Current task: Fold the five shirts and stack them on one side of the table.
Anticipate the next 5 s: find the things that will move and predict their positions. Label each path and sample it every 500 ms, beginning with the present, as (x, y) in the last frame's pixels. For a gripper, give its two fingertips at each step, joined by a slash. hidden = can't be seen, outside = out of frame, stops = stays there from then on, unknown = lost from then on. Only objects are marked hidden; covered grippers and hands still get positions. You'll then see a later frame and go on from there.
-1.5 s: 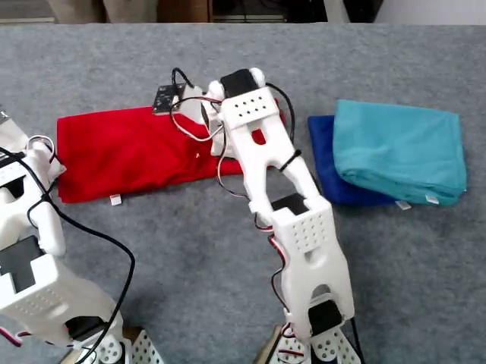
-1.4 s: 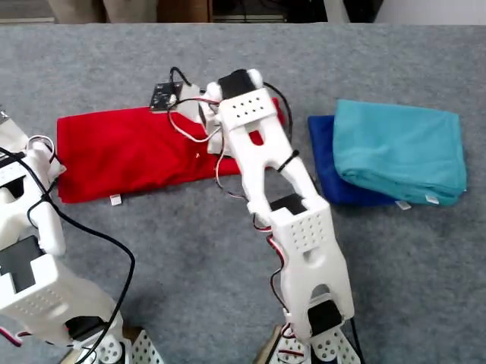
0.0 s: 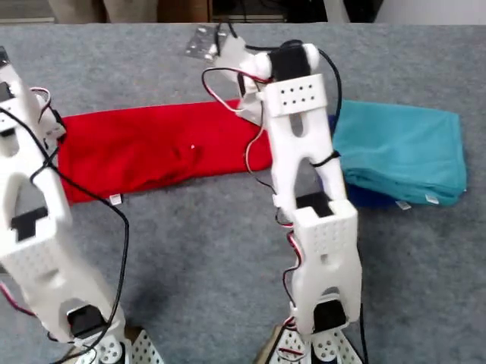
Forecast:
red shirt: (169, 148) (169, 148) (167, 149) (161, 151) (142, 156) (150, 150) (172, 146) stops
left gripper: (65, 142)/(55, 155) (75, 153)/(60, 165) (75, 160)/(64, 168) (66, 166)/(61, 171) (46, 166)/(42, 170) (82, 126)/(77, 128) (172, 127)/(166, 127) (202, 125)/(194, 125) (159, 124)/(149, 126) (115, 123)/(105, 126) (90, 162)/(80, 167)
right gripper: (267, 129)/(274, 123) (274, 138)/(281, 132) (276, 137)/(282, 131) (275, 128)/(282, 123) (273, 111)/(281, 107) (281, 113)/(289, 110) (295, 114)/(303, 111) (293, 114)/(301, 112) (283, 117)/(291, 114) (273, 119)/(282, 115) (197, 134)/(204, 129)

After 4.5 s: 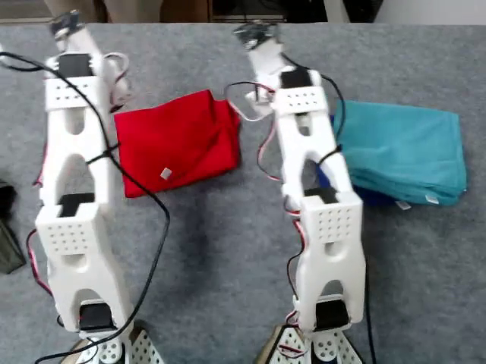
left gripper: (115, 123)/(105, 126) (90, 162)/(80, 167) (88, 161)/(81, 165) (88, 161)/(81, 165) (88, 161)/(81, 165) (88, 161)/(81, 165) (87, 160)/(80, 164) (81, 155)/(74, 159) (89, 175)/(81, 179) stops
right gripper: (273, 119)/(282, 115) (197, 134)/(204, 129) (178, 154)/(185, 149) (213, 149)/(220, 144) (231, 159)/(237, 153) (230, 149)/(237, 144) (235, 155)/(242, 150) (242, 147)/(250, 142) (247, 166)/(256, 162) (213, 164)/(228, 163) (196, 154)/(210, 154)

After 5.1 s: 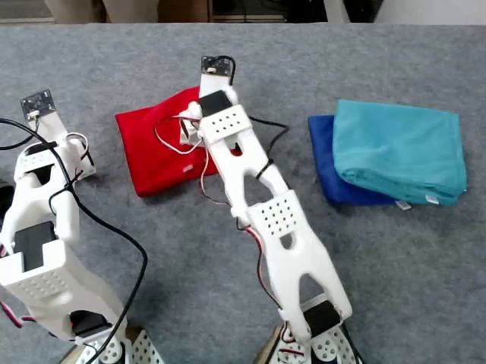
red shirt: (178, 140) (184, 139) (254, 110) (325, 81) (365, 89) (384, 122) (401, 148) (403, 148) stops
dark olive green shirt: (6, 229) (6, 229) (6, 229) (6, 229) hidden hidden hidden hidden (12, 216) (40, 213) (85, 212)
left gripper: (89, 178)/(81, 182) (89, 178)/(81, 182) (89, 178)/(81, 182) (89, 178)/(81, 182) (84, 177)/(77, 181) (77, 176)/(69, 180) (65, 177)/(56, 183) (32, 189)/(25, 202) (13, 196)/(8, 211) (48, 182)/(42, 188) (115, 172)/(107, 182)
right gripper: (193, 152)/(207, 152) (210, 152)/(216, 152) (268, 122)/(275, 123) (327, 92)/(333, 94) (371, 98)/(378, 101) (406, 128)/(412, 132) (422, 149)/(429, 154) (367, 133)/(377, 136) (319, 122)/(331, 123) (302, 127)/(314, 127) (296, 133)/(309, 132)

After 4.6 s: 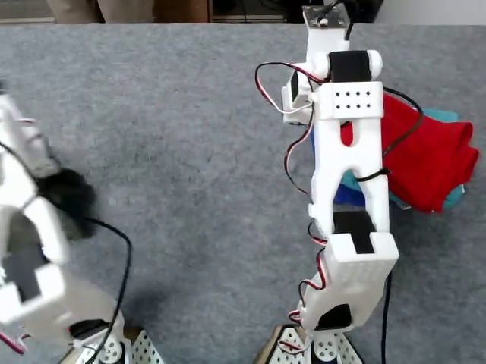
dark olive green shirt: (46, 212) (95, 212) (112, 212) (108, 210) (121, 207) (146, 203) (154, 202) (154, 202) (154, 201) (158, 195) (172, 170)
left gripper: (55, 180)/(49, 184) (130, 171)/(121, 181) (94, 192)/(87, 208) (11, 228)/(4, 248) (20, 235)/(11, 254) (20, 235)/(11, 254) outside outside outside outside outside
right gripper: (298, 127)/(311, 127) (295, 134)/(308, 133) (234, 167)/(250, 161) (159, 208)/(175, 198) (210, 193)/(216, 189) (270, 163)/(277, 160) (250, 176)/(261, 171) (171, 235)/(188, 223) (154, 262)/(166, 252) (163, 222)/(170, 216) (199, 153)/(206, 148)

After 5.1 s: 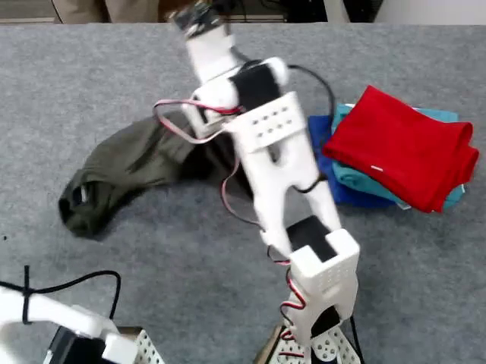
dark olive green shirt: (175, 165) (190, 162) (195, 164) (197, 165) (197, 165) (197, 165) (197, 165) (197, 165) (197, 165) (195, 162) (193, 160)
left gripper: outside (91, 182)/(91, 206) (77, 183)/(72, 206) outside outside outside outside outside outside outside outside
right gripper: (208, 138)/(215, 133) (222, 123)/(229, 119) (260, 120)/(274, 114) (208, 159)/(224, 150) (151, 201)/(167, 188) (146, 207)/(160, 194) (158, 192)/(171, 181) (142, 211)/(156, 197) (131, 228)/(141, 216) (132, 197)/(137, 192) (126, 178)/(132, 172)

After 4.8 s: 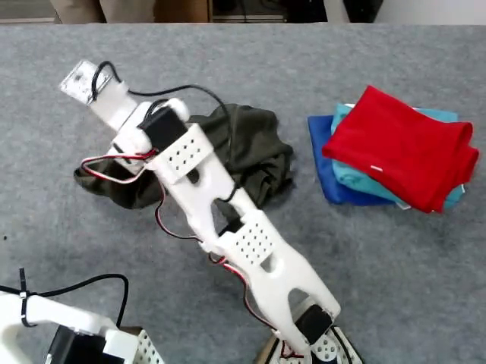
dark olive green shirt: (194, 159) (193, 162) (193, 165) (187, 170) (137, 178) (58, 209) (96, 213) (140, 207) (144, 203) stops
left gripper: outside outside outside outside outside outside outside outside (52, 203)/(45, 218) (84, 215)/(78, 222) (80, 216)/(75, 221)
right gripper: (129, 171)/(134, 165) (122, 189)/(130, 181) (115, 207)/(125, 196) (116, 208)/(122, 201) (63, 194)/(69, 187) (19, 180)/(24, 171) (104, 167)/(112, 159) (191, 157)/(202, 149) (194, 155)/(209, 146) (166, 163)/(179, 153) (175, 173)/(181, 168)

